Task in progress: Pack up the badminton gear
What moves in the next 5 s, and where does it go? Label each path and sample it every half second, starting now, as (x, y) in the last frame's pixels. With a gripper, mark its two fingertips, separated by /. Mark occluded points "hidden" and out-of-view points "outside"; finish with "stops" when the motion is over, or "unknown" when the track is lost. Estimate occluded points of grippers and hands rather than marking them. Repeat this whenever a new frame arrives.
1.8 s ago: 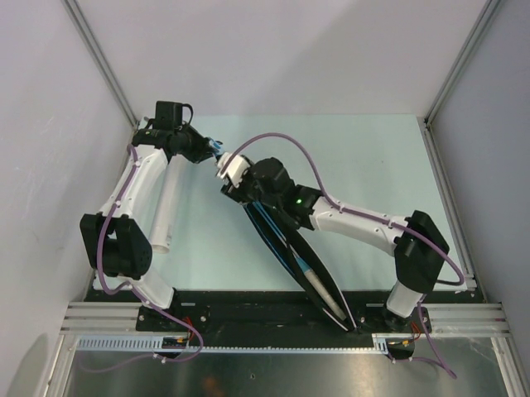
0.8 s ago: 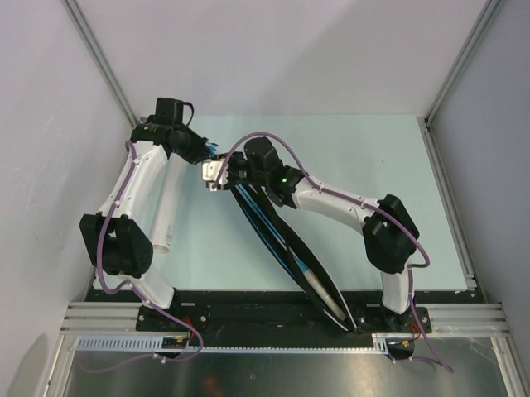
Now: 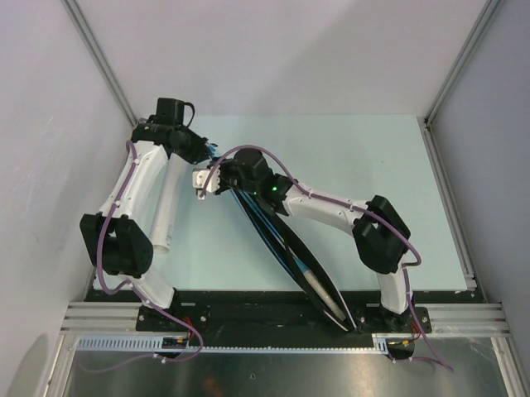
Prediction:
blue racket bag: (277, 234) (277, 234) (279, 235) (272, 228) (268, 221) (267, 221) (257, 229) (237, 244) (255, 225) (268, 212) (270, 211)
badminton racket: (273, 231) (273, 231) (274, 232) (269, 227) (267, 221) (267, 221) (256, 229) (236, 243) hidden (268, 210) (268, 210)
robot's left gripper: (211, 154)/(211, 154) (211, 155)/(211, 155) (211, 156)/(211, 156) (201, 146)/(201, 146) (205, 144)/(205, 144) (208, 144)/(208, 144) (209, 145)/(209, 145) (214, 150)/(214, 150) (204, 144)/(204, 144) (199, 145)/(199, 145) (197, 148)/(197, 148)
robot's right gripper: (211, 165)/(211, 163) (215, 161)/(215, 161) (231, 170)/(231, 170) (257, 200)/(257, 200) (245, 185)/(255, 176) (254, 183)/(263, 180) (255, 186)/(255, 186) (239, 204)/(240, 204) (259, 166)/(259, 166) (230, 186)/(231, 185) (241, 175)/(250, 168)

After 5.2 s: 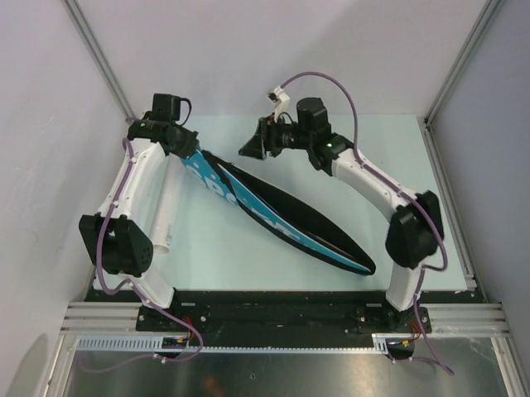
blue racket bag: (270, 212) (270, 212) (270, 212) (270, 212) (270, 212) (270, 212) (270, 212) (269, 209) (261, 191) (243, 171) (232, 170)
white shuttlecock tube: (169, 198) (169, 198) (169, 198) (169, 198) (169, 198) (169, 198) (169, 198) (169, 198) (166, 198) (156, 198) (147, 198)
robot's left gripper: (197, 148)/(197, 148) (198, 149)/(198, 149) (198, 149)/(198, 149) (198, 149)/(198, 149) (199, 149)/(199, 149) (199, 149)/(199, 149) (198, 149)/(198, 149) (198, 147)/(198, 147) (192, 141)/(192, 141) (178, 132)/(178, 132) (162, 131)/(162, 131)
robot's right gripper: (239, 153)/(248, 148) (230, 159)/(235, 158) (228, 161)/(232, 160) (228, 165)/(231, 164) (227, 166)/(230, 165) (227, 168)/(228, 167) (228, 167)/(228, 167) (245, 171)/(245, 171) (294, 190)/(294, 190) (354, 196)/(354, 196) (360, 210)/(365, 212)

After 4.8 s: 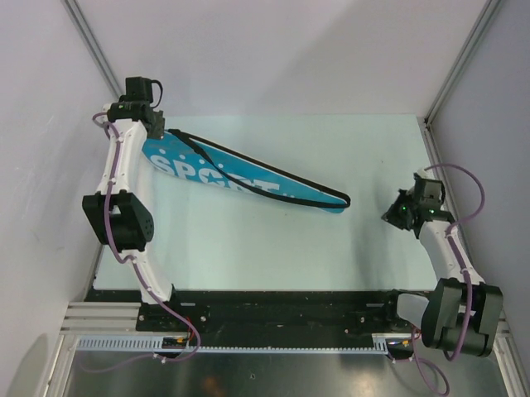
blue racket bag: (232, 170) (232, 170) (232, 170) (232, 170) (234, 170) (238, 170) (238, 170) (238, 172) (254, 165) (281, 151) (292, 157)
robot's left gripper: (161, 131)/(161, 131) (162, 130)/(162, 130) (162, 130)/(162, 130) (162, 130)/(162, 130) (163, 130)/(163, 130) (169, 131)/(169, 131) (169, 130)/(169, 130) (169, 132)/(169, 132) (175, 143)/(183, 128) (170, 150)/(188, 128) (204, 148)/(227, 135)
robot's right gripper: (382, 216)/(382, 216) (314, 187)/(325, 182) (316, 188)/(322, 184) (321, 189)/(323, 187) (334, 191)/(334, 191) (362, 207)/(362, 207) (303, 201)/(321, 186) (263, 175)/(273, 155) (263, 174)/(263, 174) (305, 151)/(305, 151) (298, 170)/(304, 154)

